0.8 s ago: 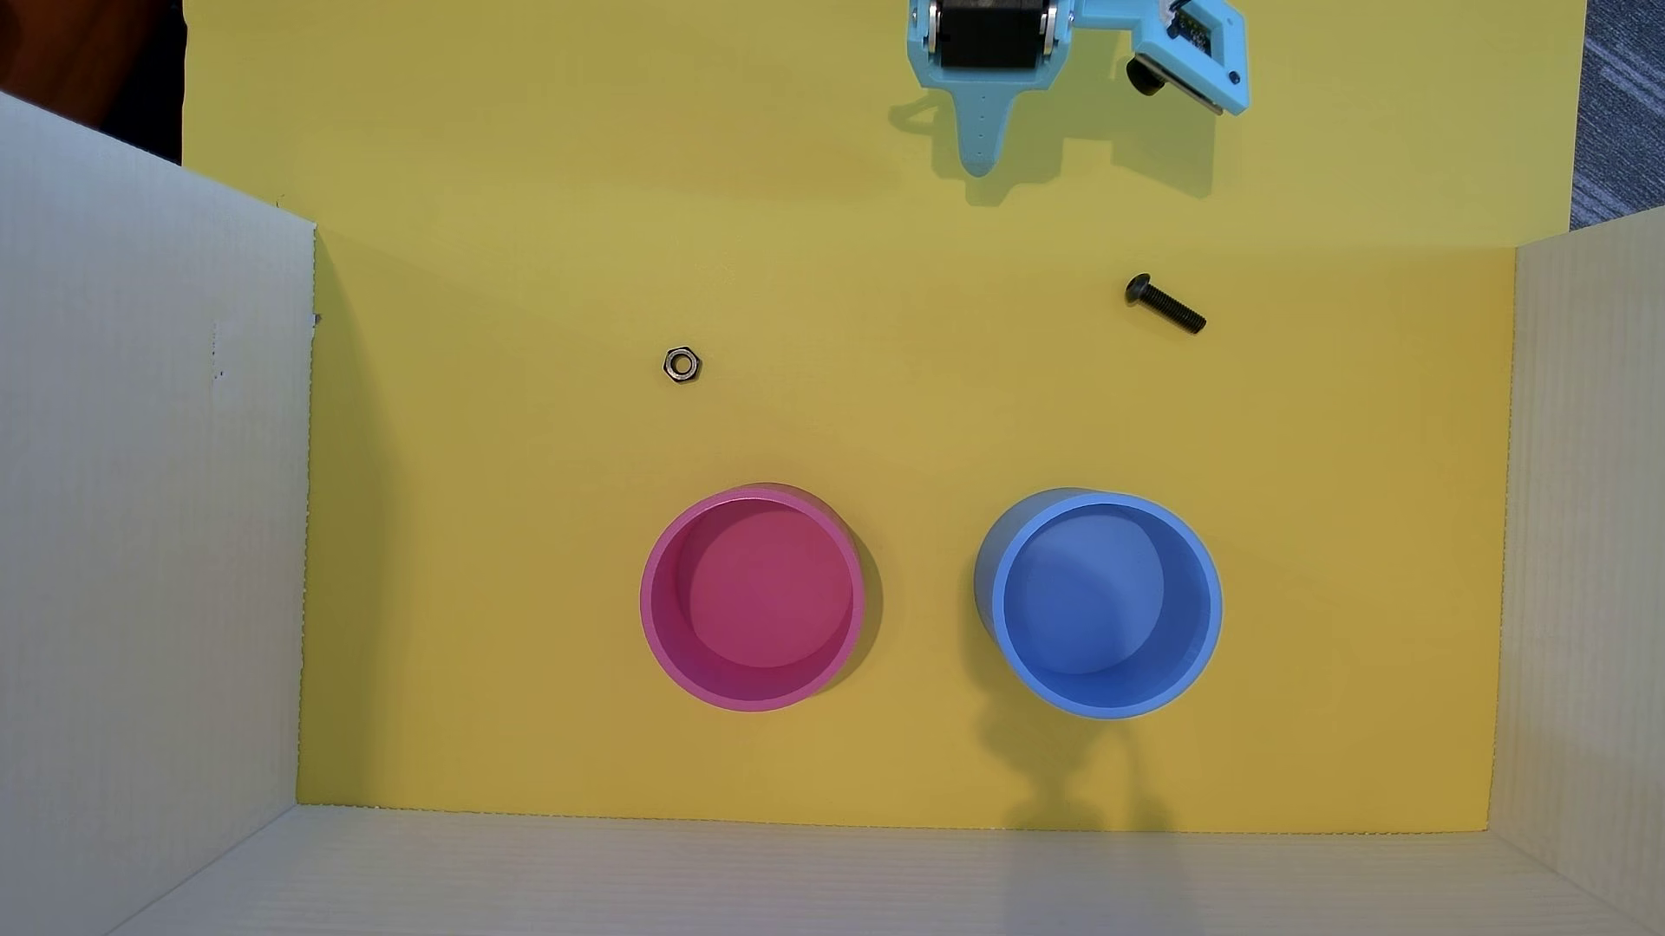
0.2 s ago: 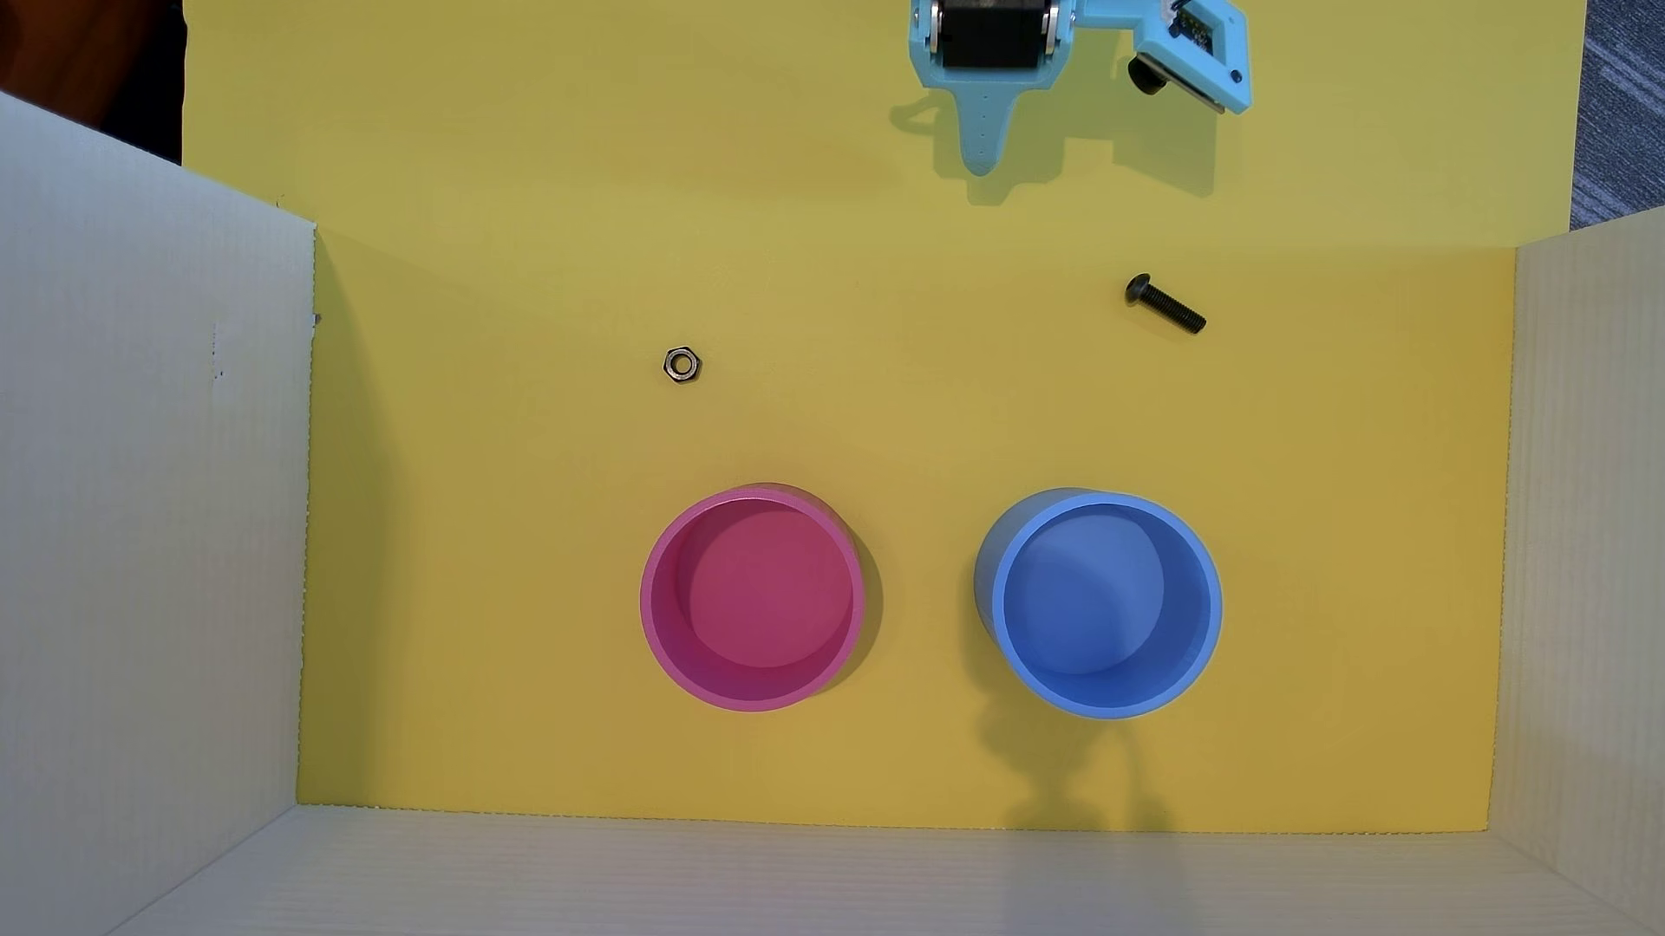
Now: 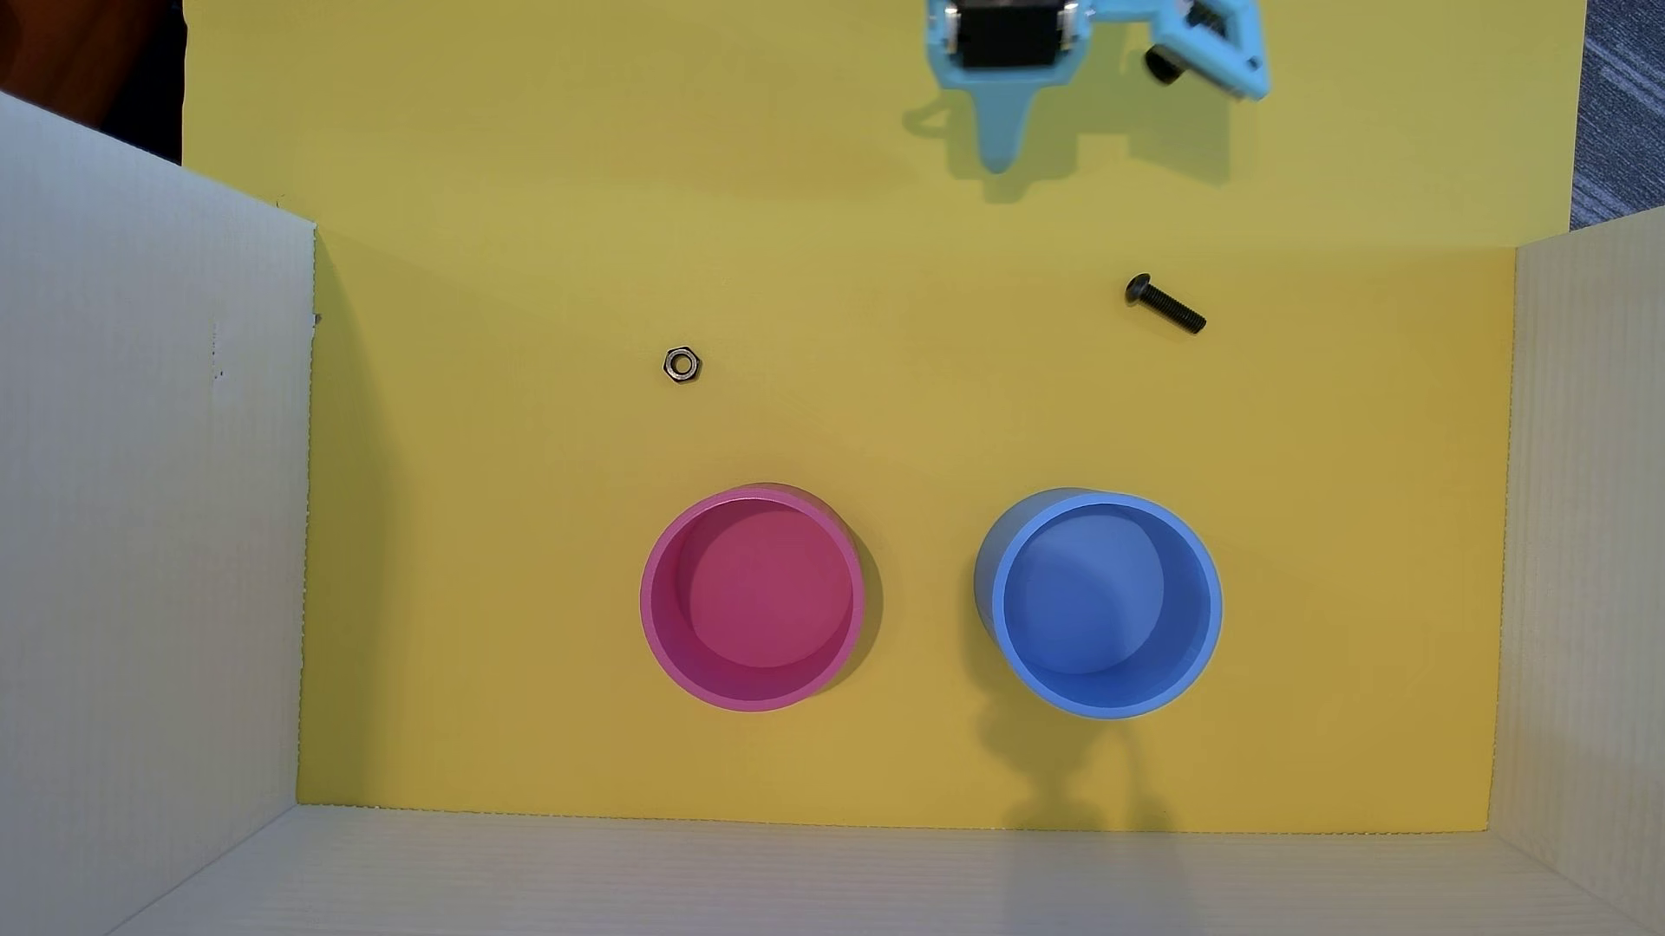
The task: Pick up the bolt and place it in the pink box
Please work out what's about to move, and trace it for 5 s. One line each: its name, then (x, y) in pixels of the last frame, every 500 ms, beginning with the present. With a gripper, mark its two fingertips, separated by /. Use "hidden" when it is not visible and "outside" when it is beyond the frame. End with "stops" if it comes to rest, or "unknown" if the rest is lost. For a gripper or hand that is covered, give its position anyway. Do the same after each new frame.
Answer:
black bolt: (1165, 304) (1162, 309) (1158, 315) (1153, 336) (1148, 357) (1145, 375) (1143, 379) hidden hidden (1137, 361) hidden
gripper: (987, 158)/(987, 159) (1078, 173)/(1078, 175) (1119, 110)/(1120, 112) (1197, 127)/(1198, 131) (1204, 203)/(1222, 267) (1153, 273)/(1163, 335) (1159, 313)/(1168, 375) (1136, 348)/(1141, 403) (1129, 332)/(1129, 338) (1117, 371)/(1117, 377) (885, 451)/(882, 458)

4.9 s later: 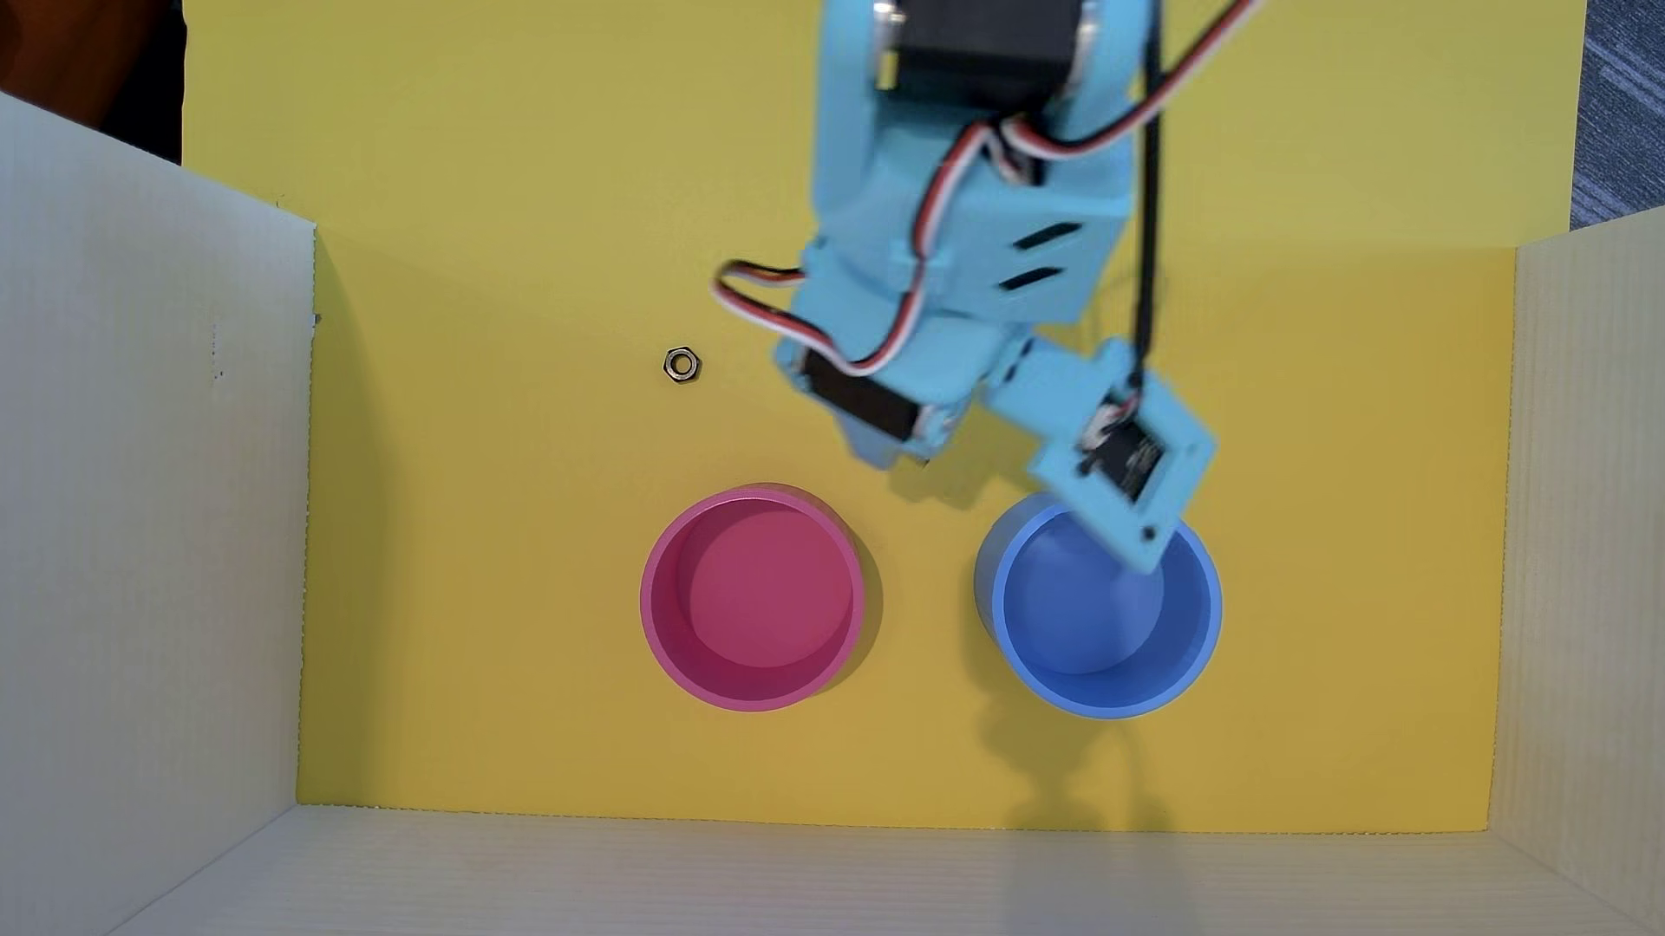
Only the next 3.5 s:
gripper: (902, 426)/(899, 433) (852, 544)/(849, 550) (774, 615)/(766, 629) (813, 492)/(811, 494) (943, 373)/(943, 374) (960, 249)/(960, 249) (934, 167)/(934, 167) (928, 147)/(928, 147)

